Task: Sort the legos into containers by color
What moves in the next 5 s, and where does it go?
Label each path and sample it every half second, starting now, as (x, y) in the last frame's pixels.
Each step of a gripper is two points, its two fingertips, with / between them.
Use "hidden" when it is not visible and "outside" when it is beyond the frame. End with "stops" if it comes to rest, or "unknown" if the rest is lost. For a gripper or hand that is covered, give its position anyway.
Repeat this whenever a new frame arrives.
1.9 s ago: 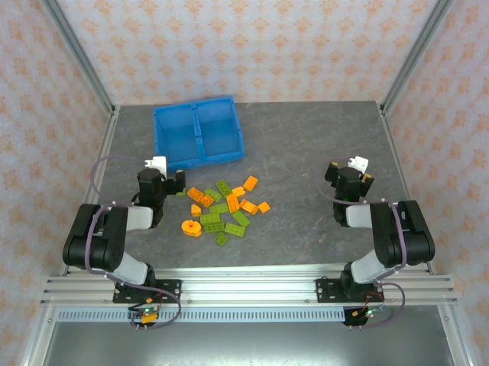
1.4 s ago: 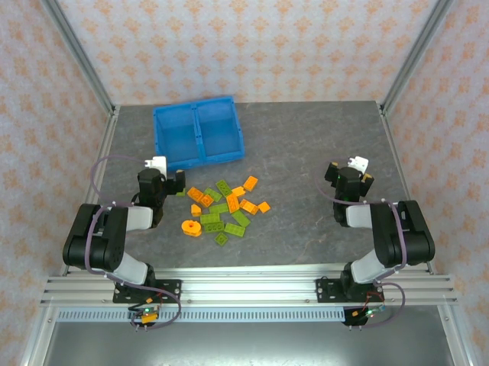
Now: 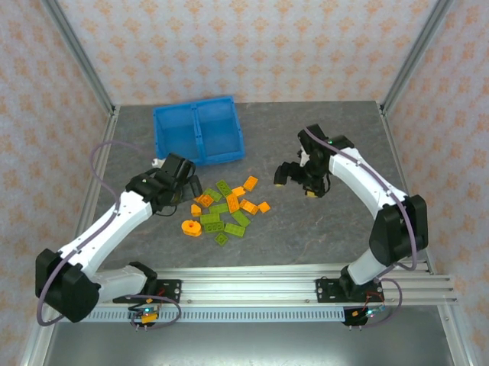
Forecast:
green lego brick: hidden hidden (180, 188) hidden hidden (173, 132) (180, 138) stops
orange lego brick: (250, 183) (250, 183) (250, 183) (250, 183) (250, 183) (250, 183) (250, 183) (250, 183) (250, 183) (250, 183) (240, 172)
robot's left gripper: (168, 195)/(193, 187) (170, 188)/(188, 179) (173, 188)/(187, 185) (178, 190)/(186, 189) (174, 169)/(182, 167) (166, 122)/(173, 119) (172, 137)/(184, 133) (174, 109)/(189, 104) (185, 156)/(211, 170) (175, 185)/(194, 211) (170, 196)/(191, 223)
robot's right gripper: (279, 185)/(305, 194) (279, 183)/(305, 191) (282, 184)/(309, 192) (283, 185)/(310, 192) (264, 174)/(288, 180) (258, 175)/(282, 179) (259, 166)/(284, 170) (259, 157)/(285, 163) (244, 173)/(269, 180) (246, 182)/(264, 188) (249, 178)/(256, 181)

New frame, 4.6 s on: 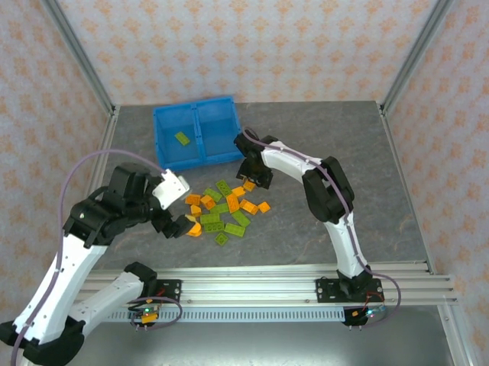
orange lego brick: (250, 183) (238, 170) (226, 156) (215, 143) stops
orange lego brick: (193, 199) (193, 199) (193, 199) (193, 199) (191, 200) (190, 201) (189, 202) (193, 156) hidden (225, 129) (225, 129)
robot's left gripper: (175, 191)/(193, 218) (169, 196)/(190, 223) (152, 188)/(179, 209) (149, 188)/(180, 194) (161, 191)/(190, 184) (178, 211)/(200, 196) (183, 208)/(194, 199) (186, 177)/(193, 171) (210, 113)/(218, 108) (214, 124)/(230, 118) (189, 111)/(211, 107)
robot's right gripper: (245, 180)/(261, 185) (244, 171)/(251, 174) (209, 118)/(217, 119) (212, 130)/(227, 133) (213, 104)/(233, 109) (242, 146)/(267, 150) (242, 148)/(267, 152) (231, 174)/(254, 176) (240, 172)/(263, 176) (258, 174)/(282, 180) (242, 183)/(266, 185)

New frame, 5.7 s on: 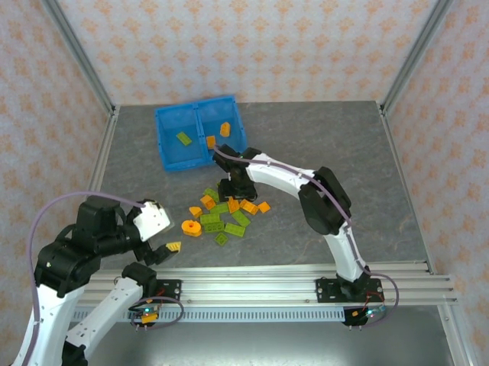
long orange lego brick: (232, 203) (231, 203) (225, 179) (223, 162) (222, 146) (224, 145) (227, 146) hidden hidden hidden (227, 146)
green lego brick: (223, 188) (223, 188) (223, 188) (223, 188) (223, 188) (223, 188) (223, 188) (222, 188) (222, 189) (221, 186) (216, 158)
robot's left gripper: (165, 210)/(180, 240) (175, 212)/(186, 244) (174, 201)/(190, 233) (156, 179)/(185, 190) (148, 187)/(177, 185) (161, 187)/(184, 176) (209, 189)/(225, 174) (219, 185)/(233, 175) (216, 188)/(230, 179) (218, 189)/(224, 186) (212, 149)/(217, 146)
robot's right gripper: (226, 200)/(242, 198) (227, 203)/(235, 202) (224, 179)/(232, 179) (219, 128)/(227, 129) (212, 134)/(227, 135) (223, 123)/(241, 126) (266, 174)/(285, 177) (279, 174)/(299, 178) (282, 175)/(303, 179) (282, 175)/(303, 179) (269, 182)/(290, 186)

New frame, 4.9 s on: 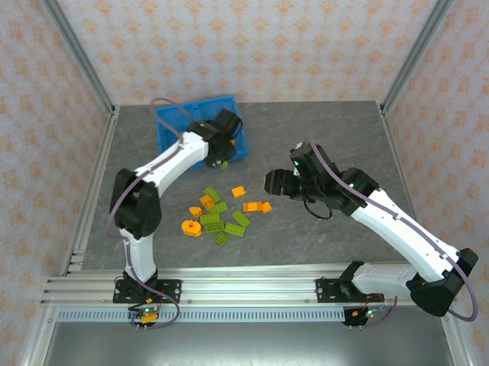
green lego brick: (222, 161) (178, 137) (177, 149) stops
small orange lego brick: (238, 191) (238, 191) (238, 191) (238, 191) (238, 191) (238, 191) hidden hidden (217, 149) stops
robot's left gripper: (217, 159)/(222, 157) (170, 132)/(175, 129) (169, 137)/(179, 131) (157, 117)/(173, 112) (163, 200)/(184, 219) (181, 209)/(195, 237) (180, 206)/(194, 235) (177, 199)/(194, 227) (174, 197)/(193, 223) (183, 196)/(203, 214) (195, 195)/(213, 206)
robot's right gripper: (270, 183)/(290, 186) (261, 178)/(283, 182) (258, 172)/(279, 176) (241, 185)/(262, 186) (228, 196)/(247, 192) (233, 194)/(244, 192) (226, 168)/(236, 167) (216, 128)/(225, 129) (208, 133)/(224, 135) (232, 158)/(253, 159) (256, 191)/(279, 194)

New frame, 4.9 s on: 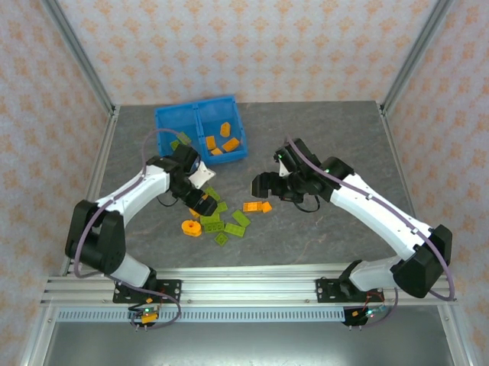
orange lego brick: (207, 202) (207, 202) hidden (213, 172) hidden (218, 132) stops
robot's left gripper: (193, 198)/(212, 210) (200, 195)/(216, 204) (203, 201)/(211, 206) (206, 169)/(215, 174) (213, 122)/(224, 125) (210, 113)/(229, 116) (161, 132)/(192, 155) (168, 214)/(182, 246) (176, 213)/(187, 246) (153, 201)/(174, 231) (153, 202)/(173, 233)
robot's right gripper: (256, 191)/(279, 195) (256, 190)/(279, 193) (253, 188)/(276, 192) (252, 185)/(275, 188) (253, 179)/(277, 183) (253, 179)/(277, 182) (213, 194)/(235, 190) (208, 200)/(222, 195) (213, 196)/(219, 193) (179, 148)/(187, 148) (174, 143)/(180, 144)

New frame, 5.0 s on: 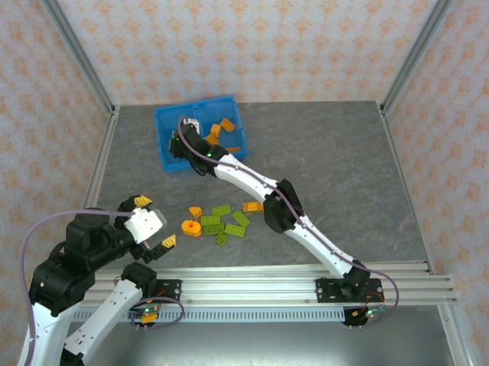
small orange lego brick: (196, 212) (196, 212) (196, 212) (196, 212) (195, 212) (195, 213) (196, 213) (196, 213) (196, 213) (196, 213) (201, 199)
robot's left gripper: (153, 202)/(173, 233) (155, 204)/(175, 234) (159, 190)/(187, 196) (180, 205)/(207, 200) (185, 213)/(207, 207) (189, 213)/(199, 209) (197, 183)/(203, 181) (185, 204)/(207, 201) (191, 212)/(207, 212) (192, 217)/(202, 217) (202, 176)/(211, 175)
robot's right gripper: (174, 143)/(180, 144) (164, 133)/(178, 135) (193, 123)/(215, 126) (252, 176)/(276, 182) (259, 182)/(284, 189) (253, 193)/(277, 199) (251, 190)/(276, 196) stops

